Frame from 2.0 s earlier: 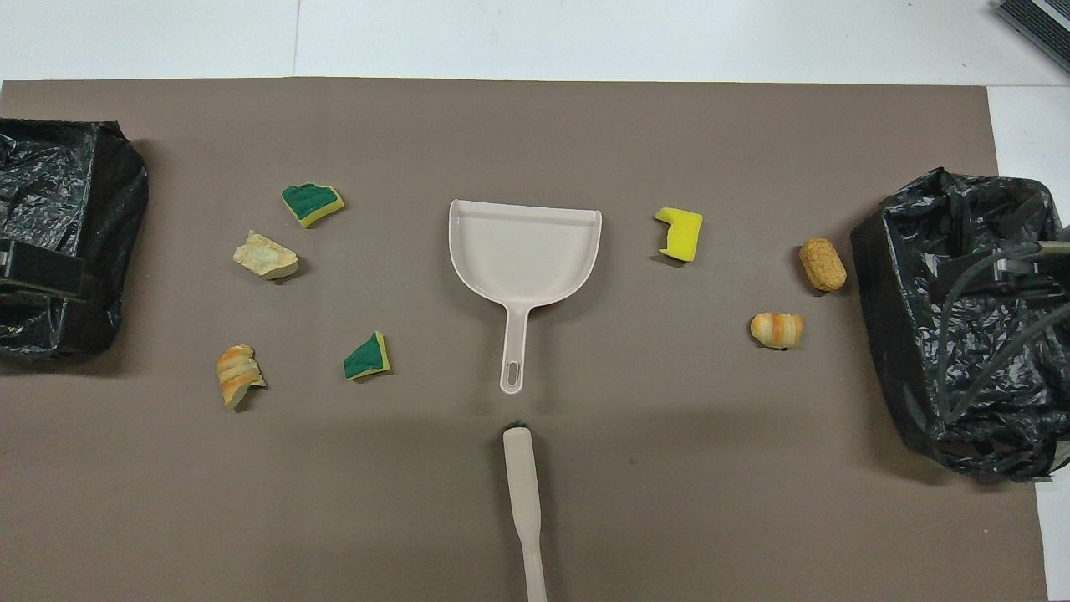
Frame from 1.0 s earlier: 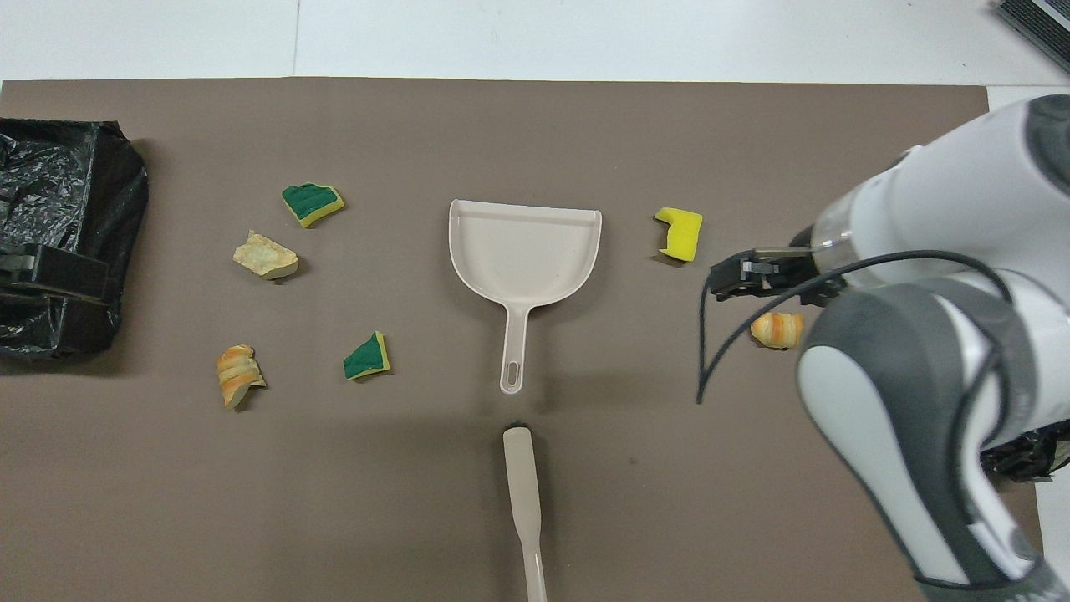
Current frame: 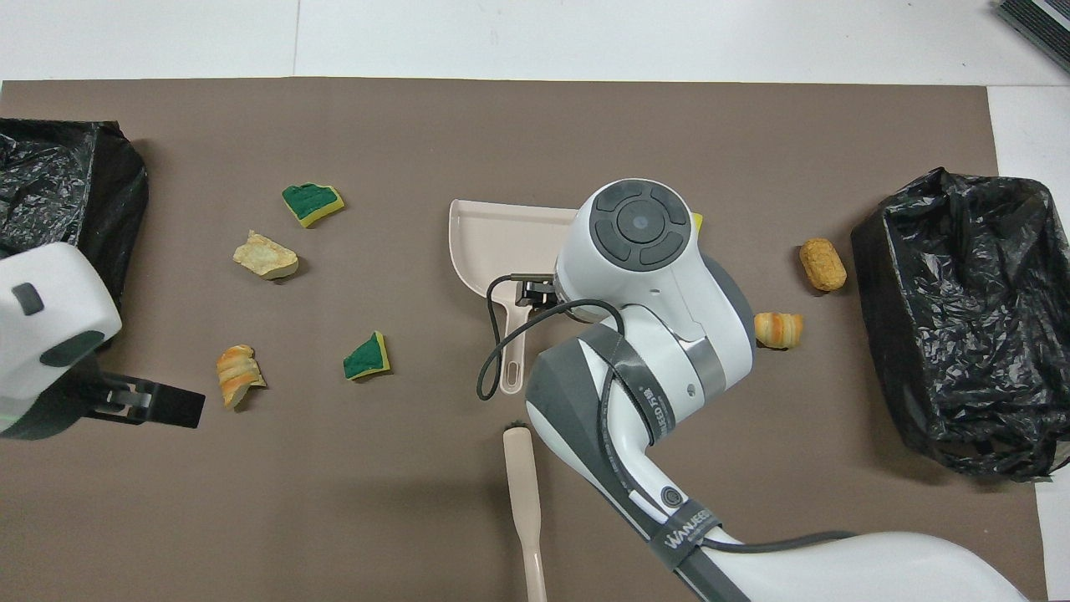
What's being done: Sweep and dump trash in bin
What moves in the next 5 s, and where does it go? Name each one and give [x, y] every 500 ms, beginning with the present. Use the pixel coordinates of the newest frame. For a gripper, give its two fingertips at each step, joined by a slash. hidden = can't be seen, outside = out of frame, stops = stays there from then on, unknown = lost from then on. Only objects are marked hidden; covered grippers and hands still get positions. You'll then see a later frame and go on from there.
beige dustpan: [523, 276] [523, 276] [523, 276] [523, 276] [523, 276] [523, 276] [523, 276] [520, 272] [535, 242] [554, 248] [568, 292]
beige hand brush: [527, 520] [527, 520] [527, 520] [527, 520] [527, 520] [527, 520] [527, 520] [517, 518] [425, 481] [308, 426] [205, 398]
robot's left gripper: [187, 409]/[89, 397] [274, 502]/[186, 489] [419, 540]/[339, 534] [516, 560]/[443, 560] [559, 579]/[493, 579] [569, 592]/[507, 593] [560, 590]/[511, 592] [529, 587]/[510, 589] [440, 546]/[421, 549] [321, 468]/[300, 474] [211, 444]/[190, 452]
robot's right gripper: [610, 307]/[543, 302] [615, 301]/[548, 296] [615, 301]/[548, 297] [615, 302]/[548, 299] [612, 303]/[547, 301] [562, 336]/[498, 338] [549, 353]/[491, 354] [533, 352]/[512, 352] [575, 311]/[553, 315] [634, 315]/[617, 328] [673, 327]/[663, 348]

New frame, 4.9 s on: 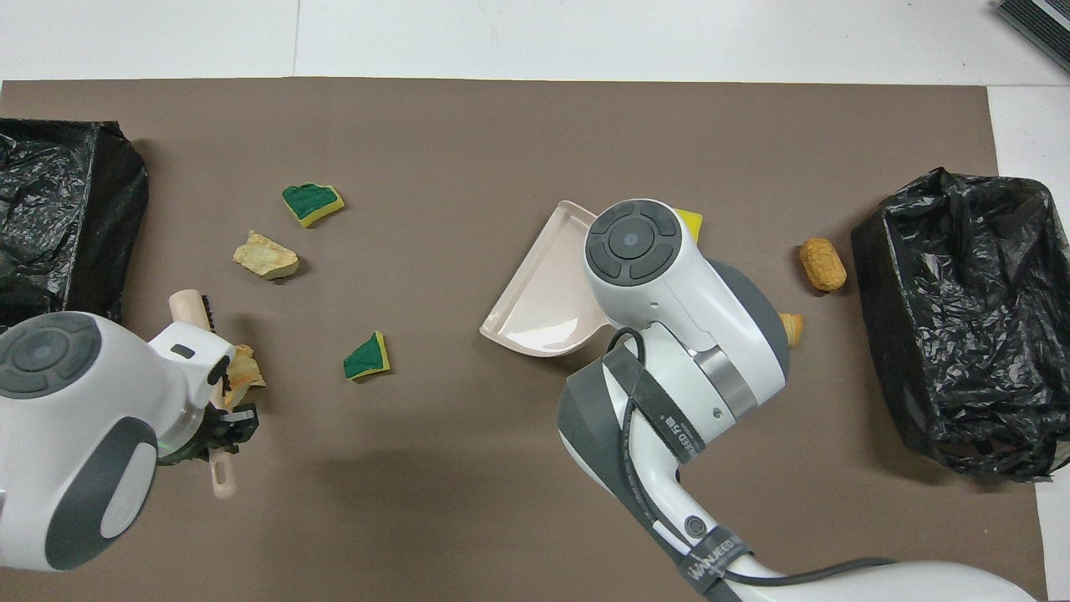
beige dustpan: [565, 289] [577, 300] [591, 319] [599, 328] stops
beige hand brush: [206, 393] [201, 416] [257, 403] [295, 390] [271, 351] [245, 267] [234, 212] [234, 243] [264, 289] [322, 338] [324, 362]
green and yellow sponge piece: [313, 204] [313, 204] [313, 204] [313, 204] [313, 204] [313, 204] [314, 205] [321, 211] [357, 232] [421, 263] [438, 263]
triangular green and yellow sponge piece: [368, 356] [368, 356] [368, 356] [384, 356] [395, 356] [395, 356] [395, 356] [395, 356] [404, 368] [424, 390] [428, 395]
pale bread chunk: [266, 256] [266, 256] [266, 256] [266, 256] [266, 256] [266, 256] [268, 260] [277, 274] [315, 307] [380, 349] [398, 351]
striped croissant piece: [239, 376] [239, 376] [290, 361] [334, 355] [349, 356] [349, 356] [349, 356] [349, 356] [361, 370] [382, 395] [386, 398]
robot's left gripper: [226, 443]/[205, 450] [218, 463]/[198, 470] [271, 448]/[252, 453] [325, 444]/[306, 446] [273, 408]/[253, 408] [228, 311]/[209, 306] [190, 246]/[173, 238] [193, 273]/[178, 263] [233, 342]/[219, 332] [314, 391]/[298, 381] [296, 407]/[276, 402]
robot's right gripper: [668, 327]/[657, 347] [679, 311]/[673, 332] [690, 301]/[690, 323] [696, 302]/[698, 324] [698, 306]/[700, 328] stops

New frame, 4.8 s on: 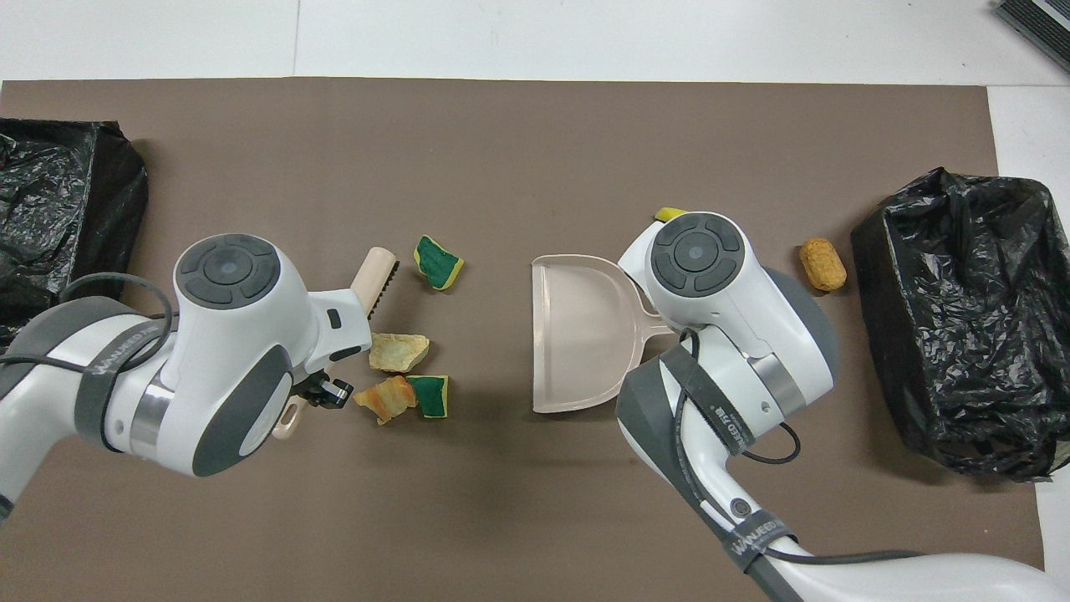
beige hand brush: [334, 343] [308, 394] [311, 431] [378, 425] [435, 406] [500, 396] [558, 393] [542, 372] [447, 333] [364, 289] [401, 310]
green and yellow sponge piece: [438, 263] [438, 263] [438, 263] [438, 263] [438, 263] [438, 263] [438, 263] [438, 263] [438, 263] [438, 263] [461, 276]
triangular green and yellow sponge piece: [428, 395] [428, 395] [428, 395] [446, 397] [494, 404] [523, 406] hidden hidden [515, 410] stops
pale bread chunk: [398, 351] [398, 351] [398, 351] [411, 344] [455, 327] [524, 312] [580, 302] stops
striped croissant piece: [386, 398] [386, 398] [388, 398] [410, 397] [448, 395] hidden hidden hidden [587, 376] stops
robot's left gripper: [314, 394]/[297, 386] [289, 439]/[267, 441] [335, 482]/[316, 489] [407, 471]/[390, 478] [457, 447]/[440, 452] [524, 443]/[507, 447] [593, 444]/[574, 445] [567, 432]/[548, 435] [454, 378]/[435, 381] [360, 338]/[342, 337] [388, 354]/[371, 350]

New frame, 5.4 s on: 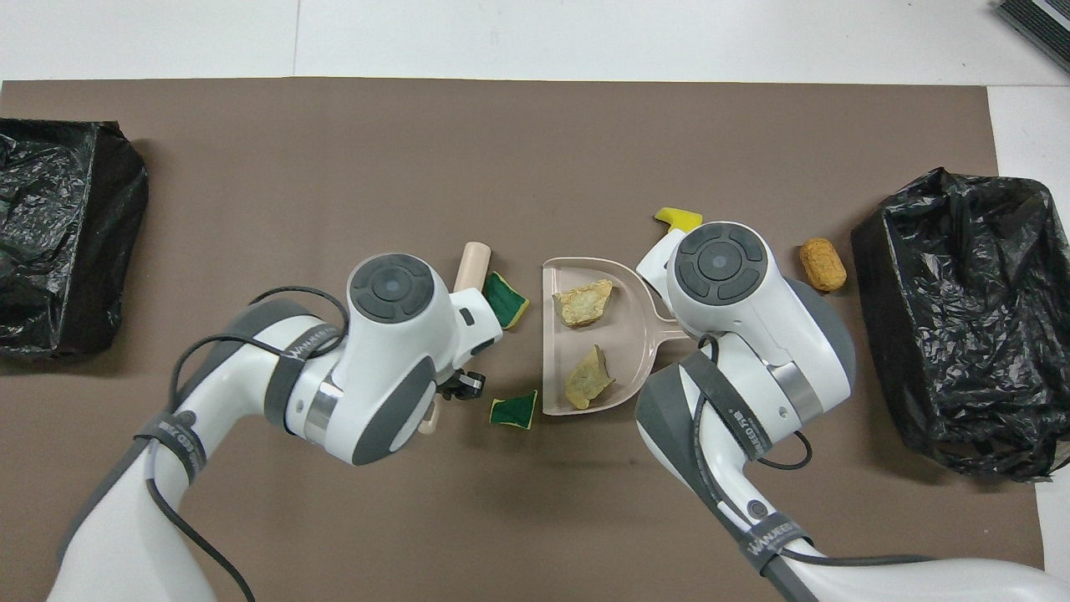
beige dustpan: [615, 333] [615, 333] [615, 333] [615, 335] [615, 347] [616, 356] [622, 355] [628, 351] [633, 344] stops
beige hand brush: [453, 338] [526, 380] [522, 411] [492, 451] [495, 471] [510, 426] [566, 423] [594, 426] [578, 454] [579, 459] [586, 469]
green and yellow sponge piece: [503, 301] [563, 344] [553, 359] [532, 370] [534, 374] [543, 366] [604, 366] [617, 363] [618, 356] stops
triangular green and yellow sponge piece: [515, 410] hidden [515, 410] [515, 410] [515, 408] hidden [592, 387] [611, 390] [604, 397] [604, 397] [617, 393]
pale bread chunk: [582, 303] [586, 303] [592, 301] [594, 302] [594, 314] [595, 321] [625, 321] [632, 317] [635, 310] stops
striped croissant piece: [587, 376] [591, 377] [602, 381] [604, 384] [607, 396] [612, 405] [624, 402] [638, 394] [643, 388] stops
robot's left gripper: [446, 389]/[429, 384] [527, 437]/[510, 433] [534, 468]/[515, 468] [517, 513]/[499, 520] [527, 511]/[511, 520] [540, 466]/[524, 473] [590, 476]/[572, 479] [617, 478]/[598, 480] [593, 507]/[574, 509] [597, 511]/[577, 512] [603, 530]/[581, 531]
robot's right gripper: [714, 315]/[715, 337] [714, 316]/[715, 337] [714, 316]/[715, 337] [714, 317]/[715, 339] [716, 326]/[719, 347] [717, 327]/[721, 348] [726, 327]/[730, 348] [734, 320]/[738, 341] [733, 312]/[737, 334] [730, 305]/[735, 325] [731, 304]/[736, 324]

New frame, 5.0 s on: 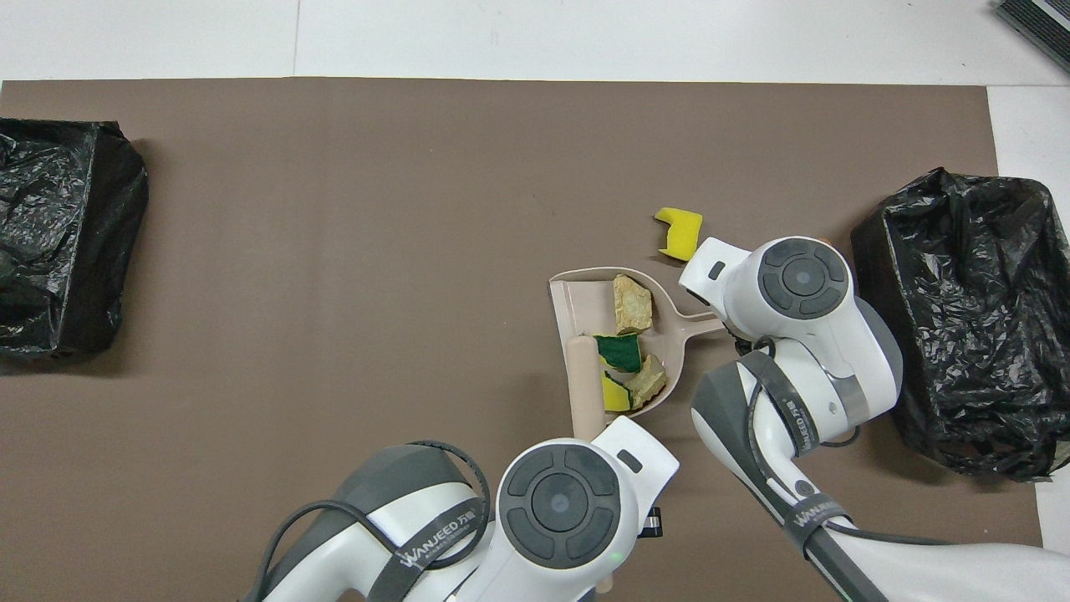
beige dustpan: [629, 341] [662, 341] [803, 312] [970, 288] [1050, 290] [1060, 299] [1068, 307] [1010, 280] [850, 235] [693, 191] [590, 211]
beige hand brush: [592, 463] [513, 542] [494, 542] [493, 529] [492, 520] stops
green and yellow sponge piece: [617, 351] [647, 349] [782, 324] [941, 299] [1001, 304] [953, 328] [949, 325] hidden [946, 328] hidden [948, 328]
triangular green and yellow sponge piece: [615, 393] [641, 393] [777, 367] [930, 345] [990, 348] [957, 365] [939, 360] [939, 360] [940, 360] hidden [940, 360]
pale bread chunk: [632, 304] [661, 301] [800, 270] [967, 243] [1020, 247] [934, 268] [911, 274] hidden [911, 274] hidden [911, 274]
striped croissant piece: [644, 383] [678, 382] [821, 361] [980, 342] [1046, 347] [1032, 370] [956, 398] stops
robot's left gripper: [607, 524]/[586, 525] outside outside [503, 595]/[484, 596] [506, 567]/[463, 568] [466, 472]/[395, 477] [345, 375]/[262, 375] [183, 329]/[87, 319] [154, 298]/[54, 289] stops
robot's right gripper: [730, 304]/[735, 324] [760, 296]/[767, 317] [914, 268]/[922, 290] outside outside outside outside outside [986, 267]/[977, 291] [780, 272]/[762, 287] [616, 310]/[595, 315]

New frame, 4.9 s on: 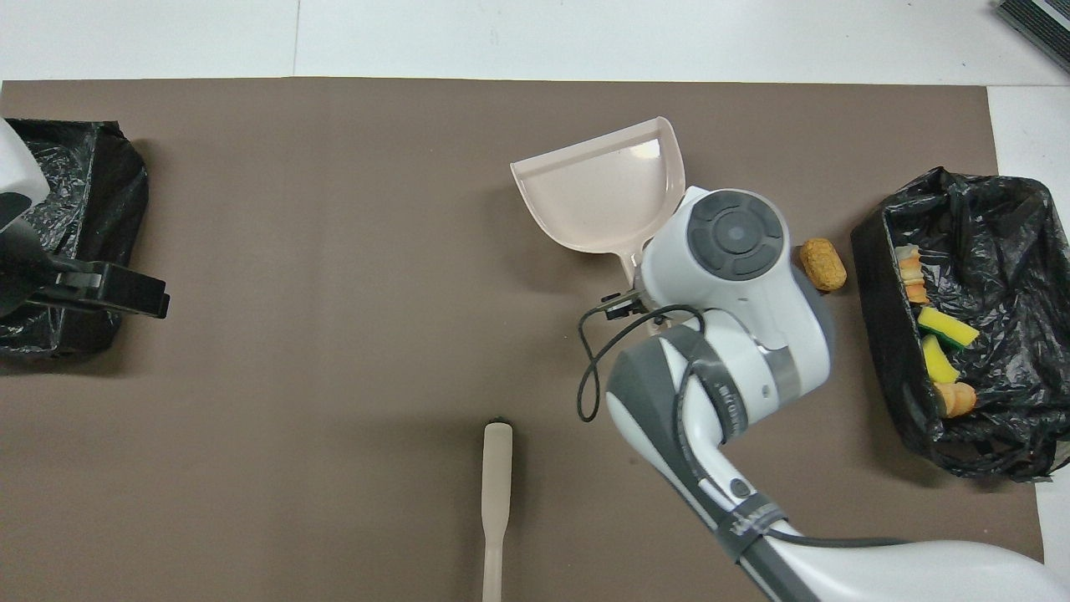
beige dustpan: [609, 199] [529, 250] [503, 273] [500, 278] [500, 278] [500, 278] [500, 277] [498, 272] [491, 261] [495, 258] [505, 257]
beige hand brush: [495, 518] [495, 518] [495, 518] hidden [495, 518] [496, 518] [512, 516] [625, 493] [733, 446] [819, 377] [872, 322]
robot's left gripper: [154, 303]/[53, 293] [154, 303]/[53, 294] [153, 306]/[52, 297] [166, 289]/[67, 279] [351, 289]/[271, 275] [508, 318]/[443, 309] [517, 343]/[457, 336] [505, 337]/[468, 334] [476, 320]/[457, 312] [427, 313]/[415, 295] [432, 284]/[425, 264]
robot's right gripper: [652, 297]/[631, 304] [524, 349]/[503, 349] [514, 368]/[483, 365] [526, 439]/[463, 442] [524, 552]/[461, 555] [521, 577]/[470, 577] [517, 575]/[499, 575] [627, 560]/[608, 558] [747, 492]/[728, 493] [855, 418]/[835, 421] [910, 354]/[890, 360]

